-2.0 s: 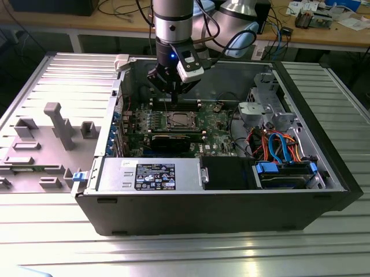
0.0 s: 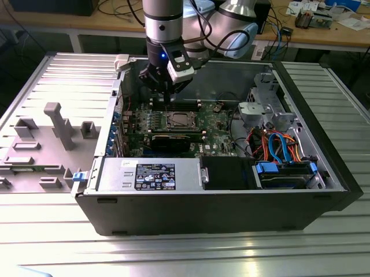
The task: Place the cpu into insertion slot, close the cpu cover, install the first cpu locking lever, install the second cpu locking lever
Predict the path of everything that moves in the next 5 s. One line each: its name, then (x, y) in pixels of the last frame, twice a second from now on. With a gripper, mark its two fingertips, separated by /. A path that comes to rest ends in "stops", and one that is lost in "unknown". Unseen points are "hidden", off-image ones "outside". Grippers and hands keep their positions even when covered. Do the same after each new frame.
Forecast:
gripper: (167, 104)/(167, 104) (167, 104)/(167, 104) (166, 104)/(166, 104) (166, 104)/(166, 104) (163, 104)/(163, 104) (163, 104)/(162, 104) (162, 104)/(162, 104) (162, 104)/(162, 104) (160, 104)/(160, 104) stops

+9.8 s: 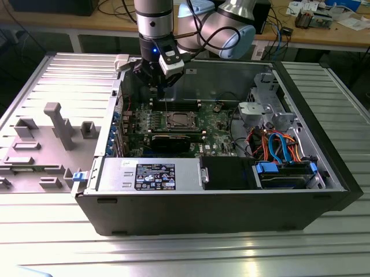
metal CPU locking lever: (166, 105) (166, 105) (171, 106) (178, 106) stops
gripper: (161, 98)/(161, 98) (162, 98)/(161, 98) (165, 98)/(165, 98) (167, 98)/(167, 98) stops

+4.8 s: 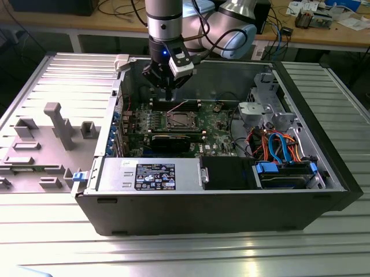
gripper: (169, 99)/(169, 99) (169, 99)/(169, 99) (169, 100)/(169, 100) (169, 99)/(169, 99) (170, 100)/(170, 100) (171, 101)/(171, 101) (173, 101)/(173, 101) (174, 102)/(174, 102) (175, 103)/(175, 103) (176, 103)/(176, 103) (179, 104)/(179, 104)

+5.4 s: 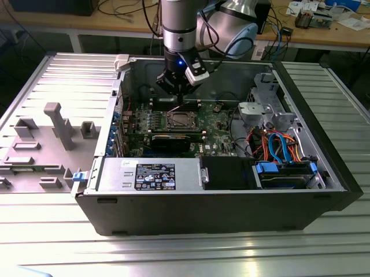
gripper: (180, 104)/(180, 104) (182, 106)/(182, 106) (184, 107)/(183, 107) (184, 108)/(184, 108) stops

